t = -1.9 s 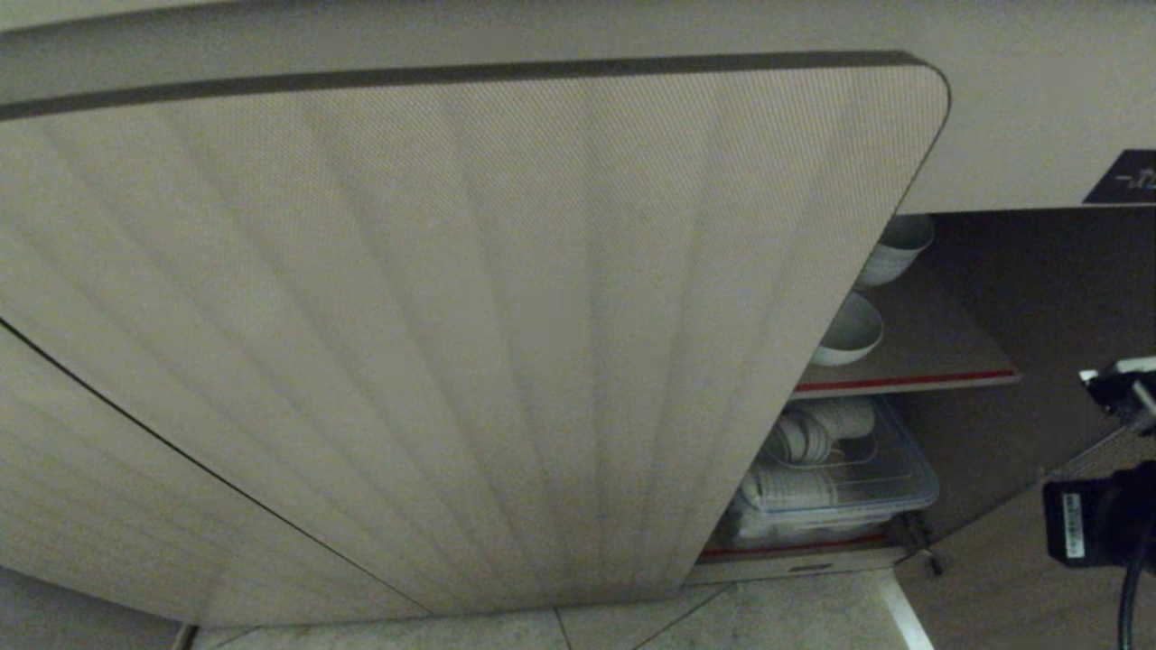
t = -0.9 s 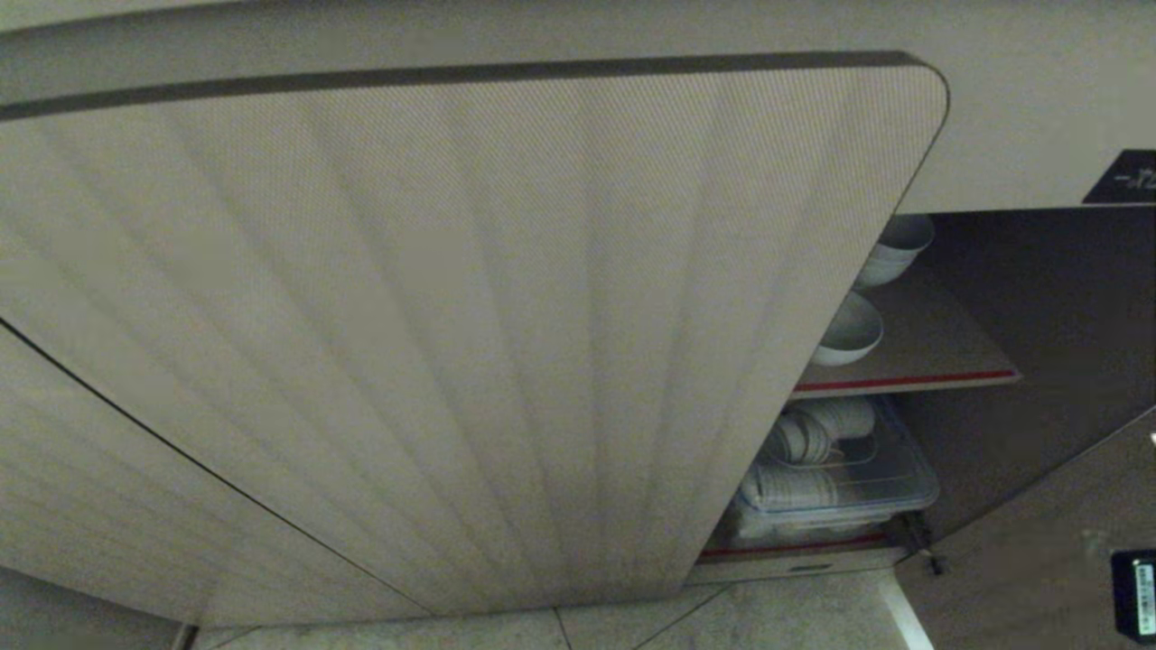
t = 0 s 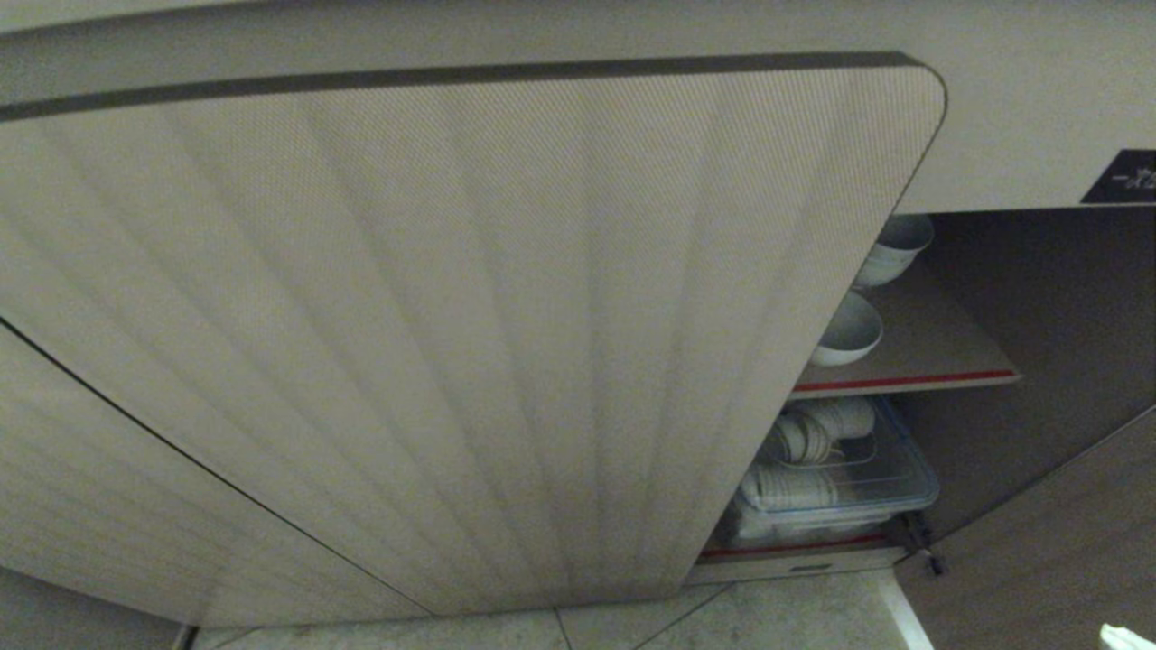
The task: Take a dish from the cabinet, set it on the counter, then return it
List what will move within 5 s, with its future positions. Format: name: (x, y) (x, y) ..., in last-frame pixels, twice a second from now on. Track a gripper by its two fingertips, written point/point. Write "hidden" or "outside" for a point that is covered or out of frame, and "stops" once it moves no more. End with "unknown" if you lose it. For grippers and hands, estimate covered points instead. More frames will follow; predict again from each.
robot's right gripper: (1115, 642)/(1120, 641) outside outside outside outside stops

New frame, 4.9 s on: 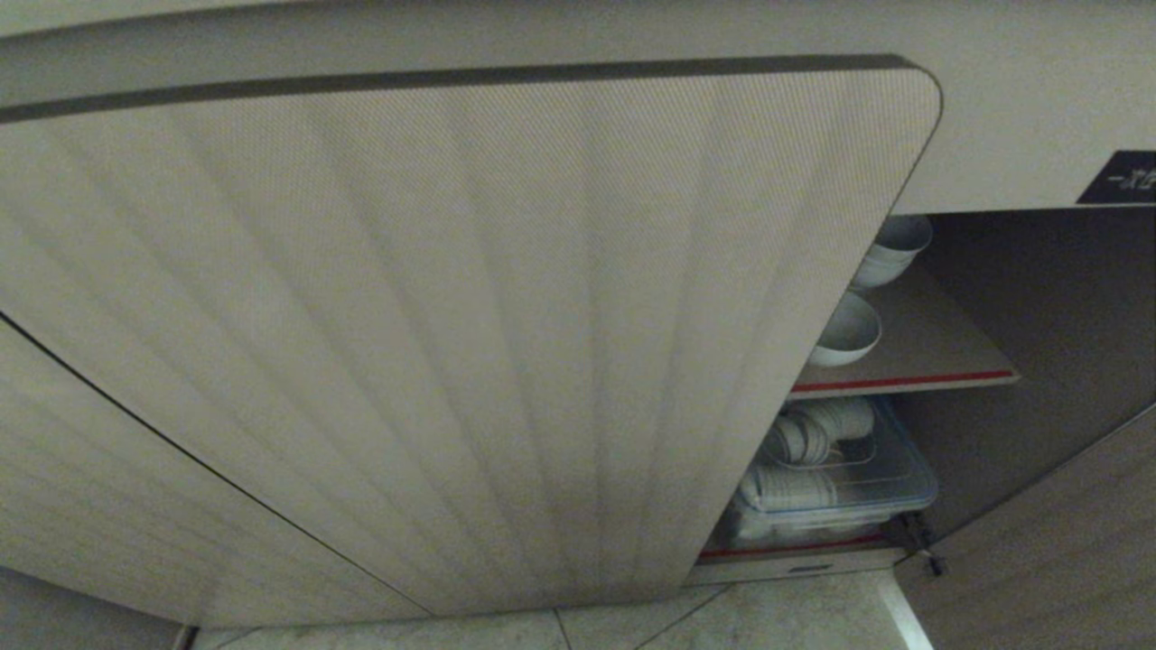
beige ribbed cabinet door: (1066, 569) (1066, 569) (1066, 569) (1064, 563) (1060, 547) (1051, 505) (1045, 441) (1041, 387) (1035, 344) (1033, 327) (1033, 327)

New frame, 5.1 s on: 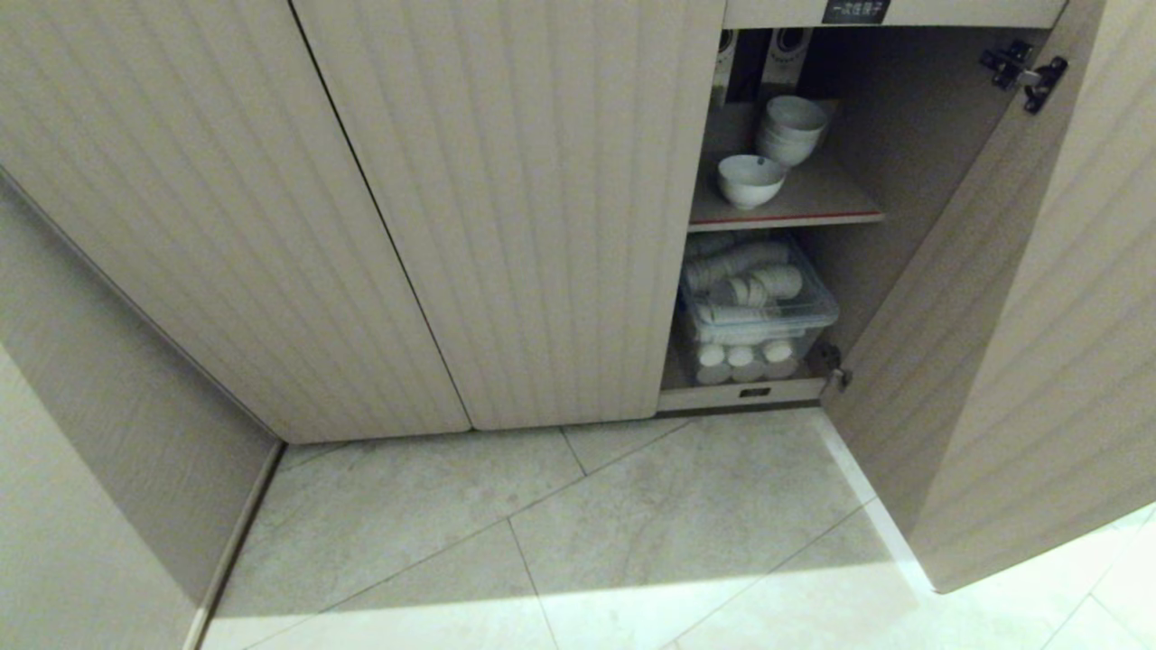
beige ribbed cabinet door: (1033, 327) (1033, 327) (1026, 320) (1014, 306) (988, 283) (951, 257) (922, 241) (912, 237) stops

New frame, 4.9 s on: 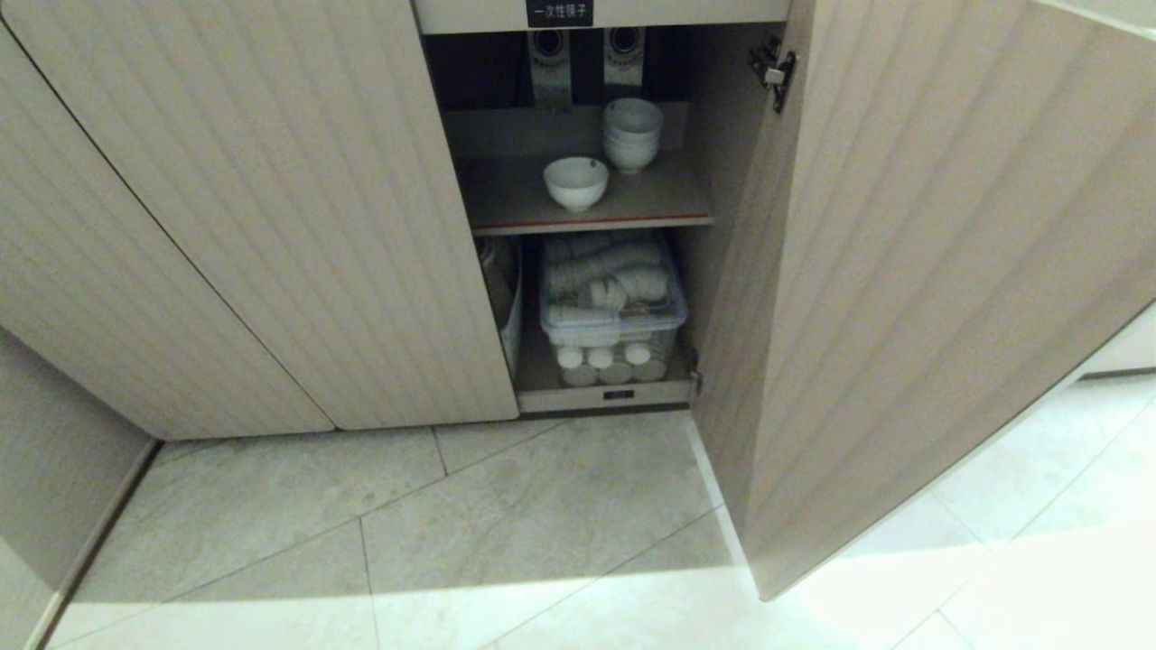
robot's right gripper: outside outside outside outside outside outside (1109, 337)/(1112, 337) (1078, 334)/(1081, 334) (1059, 349)/(1061, 349) (1039, 362)/(1041, 361) (1007, 376)/(1009, 374)

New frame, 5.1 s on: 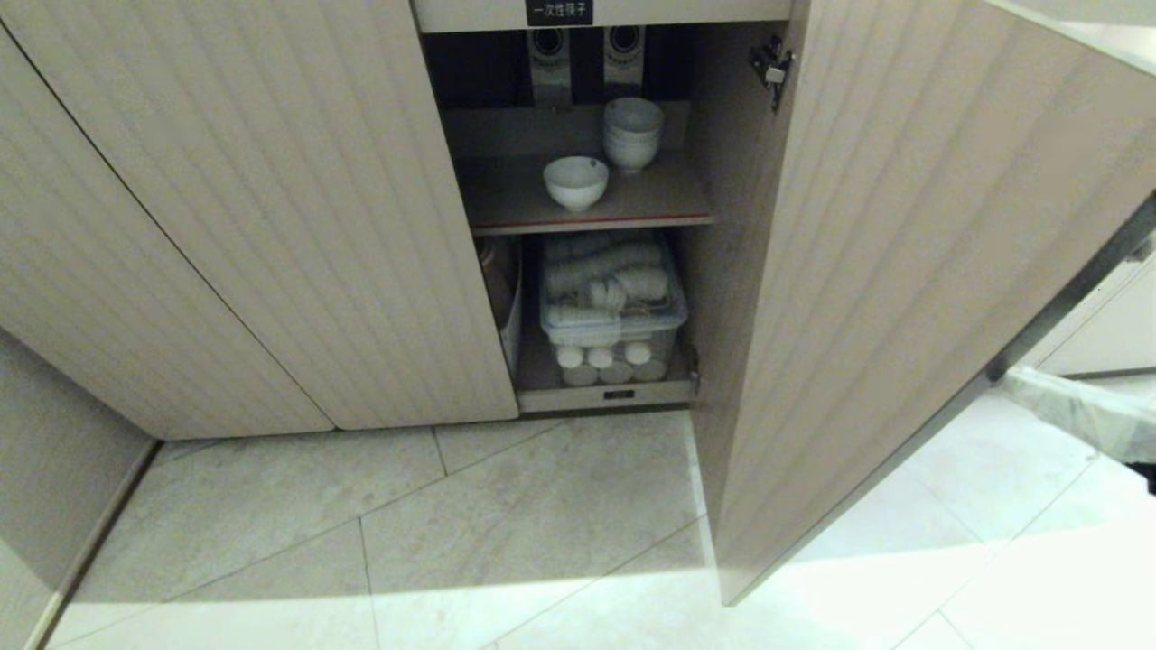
beige ribbed cabinet door: (887, 231) (870, 233) (852, 234) (825, 237) (782, 244) (716, 256) (640, 228) (612, 214) (604, 208) stops
robot's right gripper: (996, 377)/(997, 376) (941, 349)/(942, 348) (897, 311)/(899, 310) (844, 290)/(846, 289) (801, 252)/(804, 251) (744, 242)/(747, 241) (683, 196)/(687, 196) (658, 171)/(662, 171) (659, 168)/(662, 168) (690, 117)/(693, 117) (747, 43)/(751, 44)

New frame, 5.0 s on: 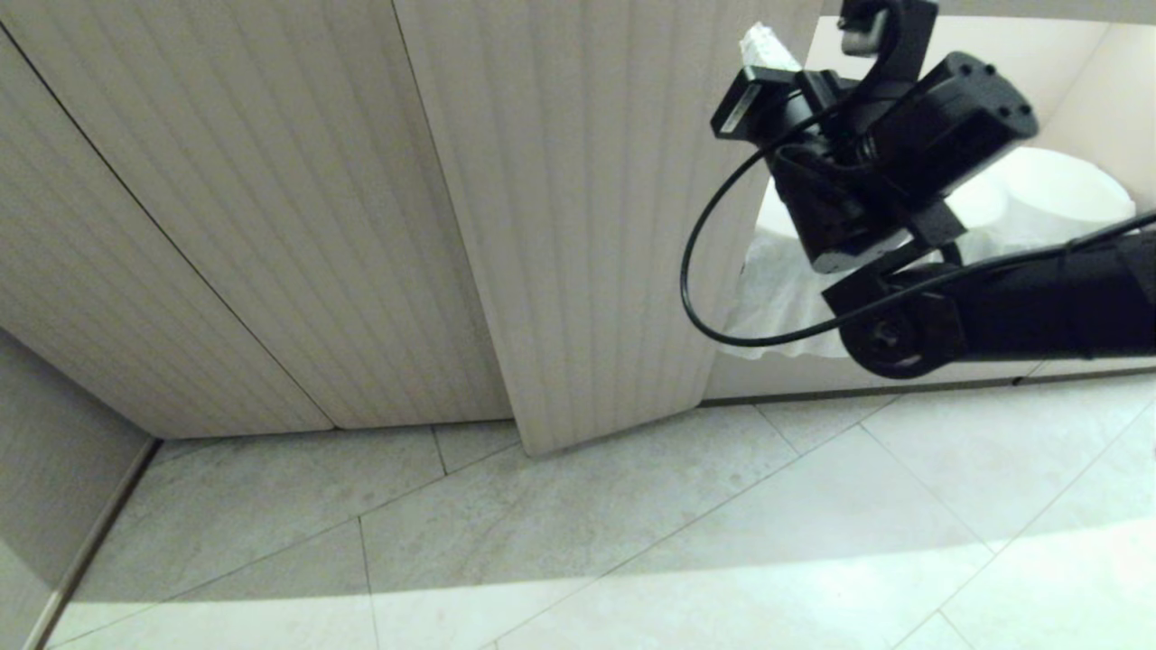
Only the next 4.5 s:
robot's right gripper: (747, 43)/(751, 44) (843, 10)/(847, 11) (896, 174)/(900, 174) (956, 368)/(960, 367) (1055, 530)/(1059, 529) (1131, 628)/(1135, 627) outside outside outside outside

